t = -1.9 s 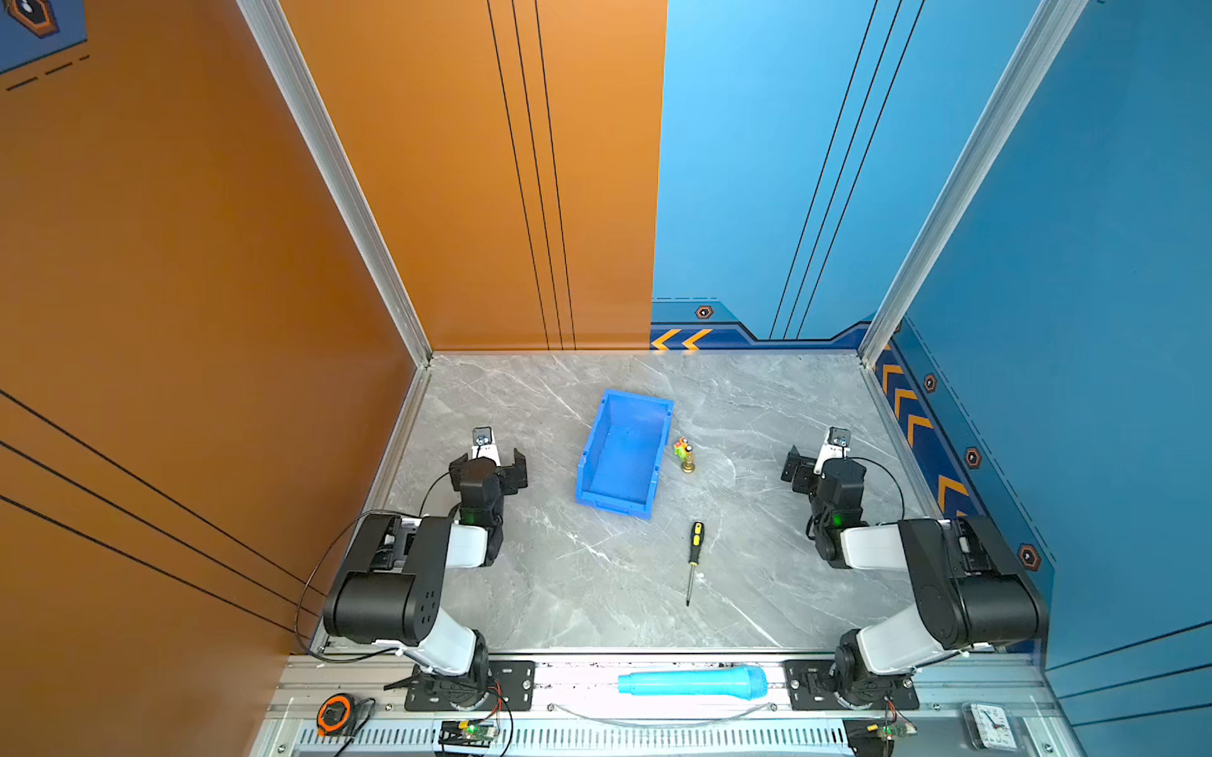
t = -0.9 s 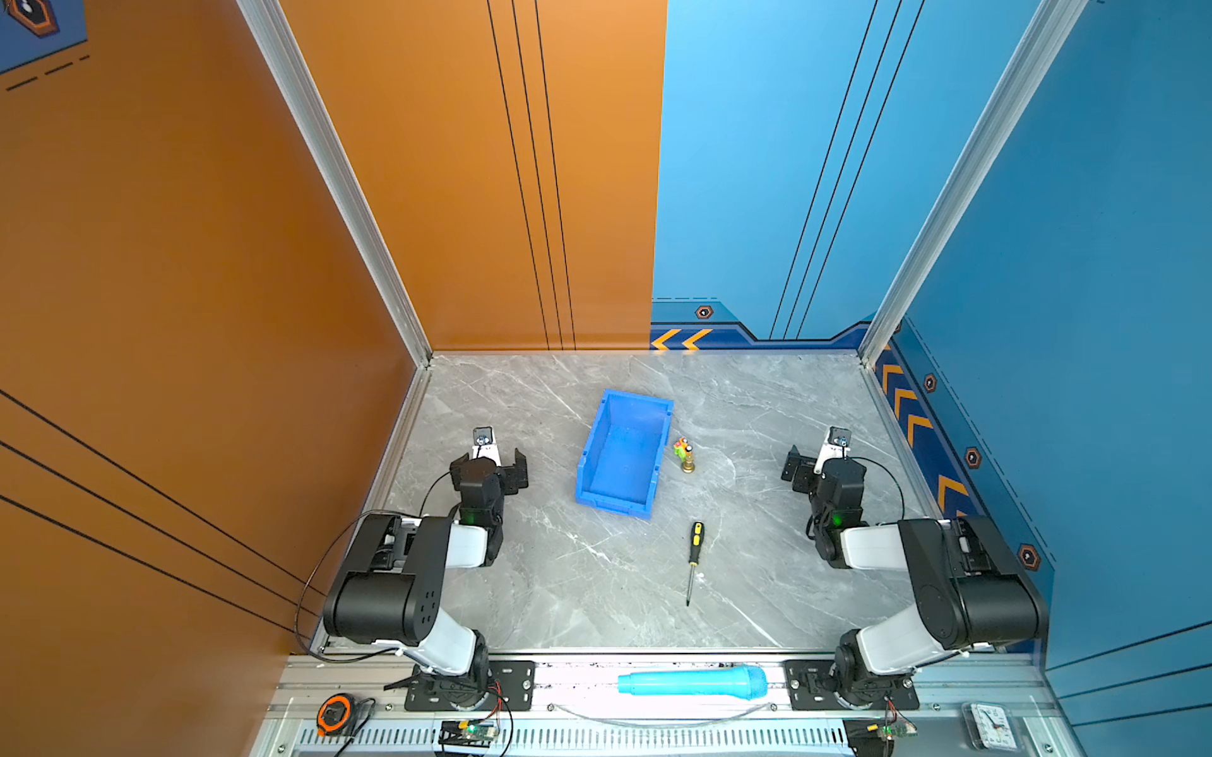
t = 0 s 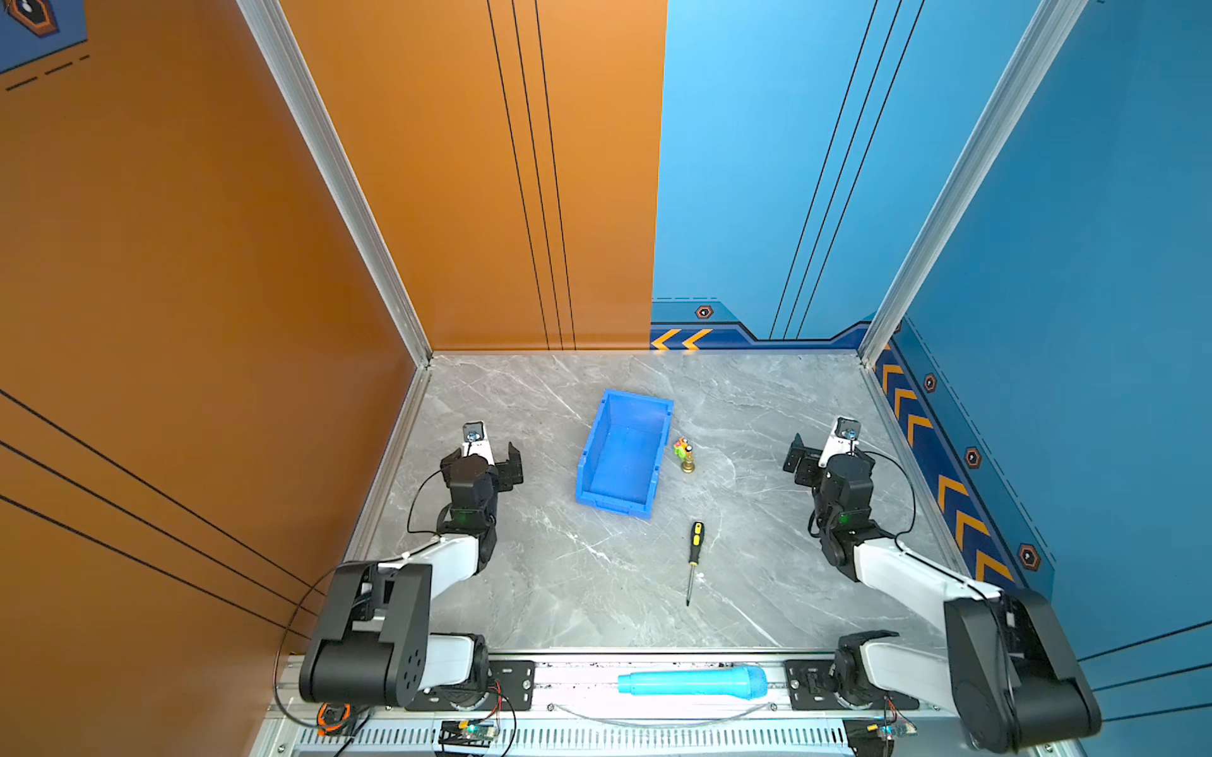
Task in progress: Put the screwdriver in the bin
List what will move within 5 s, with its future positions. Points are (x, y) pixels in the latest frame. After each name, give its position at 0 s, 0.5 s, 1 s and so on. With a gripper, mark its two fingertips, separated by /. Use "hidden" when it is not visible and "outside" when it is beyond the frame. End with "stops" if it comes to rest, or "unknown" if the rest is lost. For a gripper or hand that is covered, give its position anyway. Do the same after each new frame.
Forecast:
black and yellow screwdriver: (693, 558) (693, 558) (693, 558) (693, 558) (693, 558) (695, 558) (695, 553) (678, 510) (638, 459) (626, 447) (621, 443)
left gripper: (458, 449)/(511, 443) (481, 457)/(523, 458) (506, 471)/(539, 475) (526, 484)/(554, 488) (528, 488)/(556, 491) (528, 490)/(557, 494) (528, 490)/(556, 494) (526, 490)/(554, 494) (529, 492)/(557, 496) (562, 500)/(588, 507) (582, 504)/(606, 511)
right gripper: (797, 435)/(852, 445) (769, 472)/(811, 474) (729, 508)/(762, 508) (687, 532)/(715, 536) (684, 538)/(707, 540) (687, 541)/(703, 543) (688, 534)/(701, 536) (672, 494)/(686, 496) (632, 446)/(645, 448) (620, 435)/(634, 437) (615, 431)/(628, 433)

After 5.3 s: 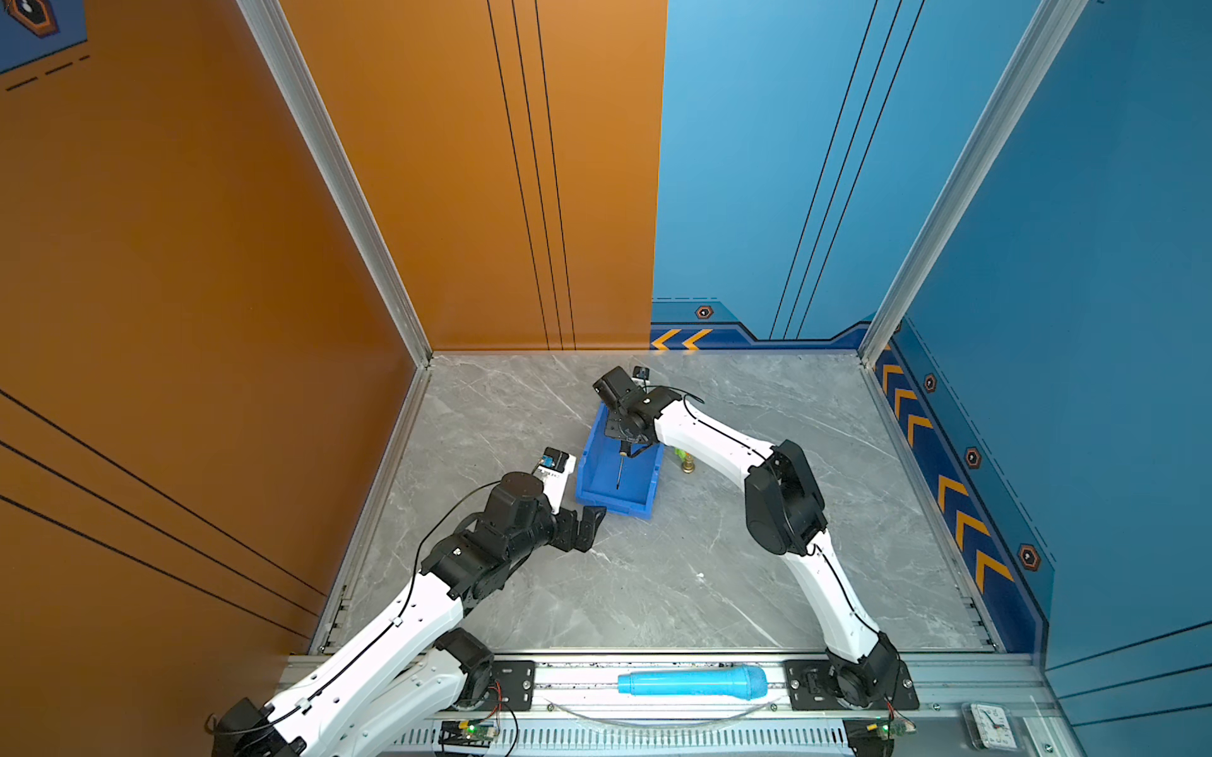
left gripper: (583, 502)/(606, 509) (583, 499)/(607, 505) (582, 497)/(605, 502) (579, 495)/(603, 500) (573, 493)/(600, 497) (552, 488)/(584, 490) (519, 484)/(559, 485) (483, 485)/(532, 483) (456, 494)/(512, 490) (453, 497)/(507, 492) (463, 475)/(516, 471)
right gripper: (617, 437)/(631, 439) (618, 445)/(632, 447) (619, 447)/(633, 449) (617, 446)/(635, 449) (613, 435)/(637, 441) (633, 425)/(663, 430) (716, 436)/(752, 439) (806, 454)/(851, 459) (826, 476)/(877, 484) (809, 489)/(862, 496) (794, 473)/(847, 477)

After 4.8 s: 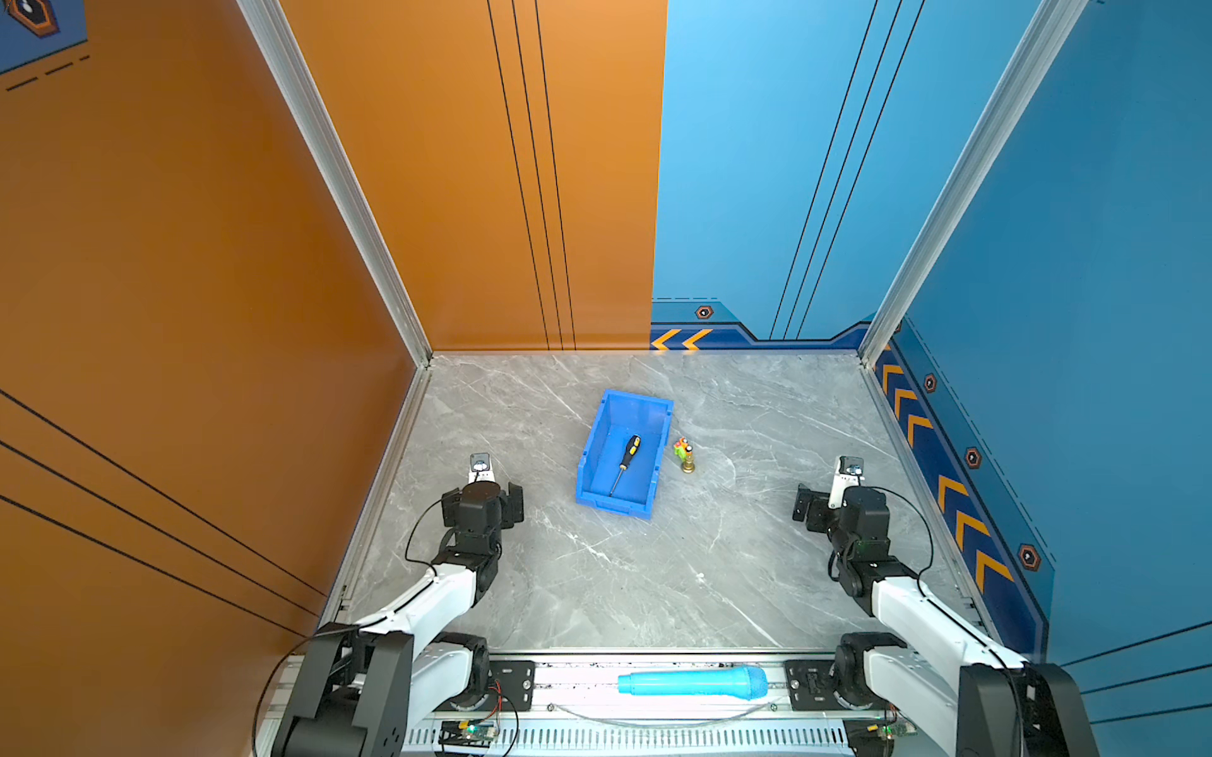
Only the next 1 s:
left gripper: (458, 486)/(511, 483) (470, 458)/(523, 454) (466, 452)/(519, 449)
right gripper: (799, 484)/(852, 488) (786, 456)/(839, 460) (786, 449)/(837, 452)

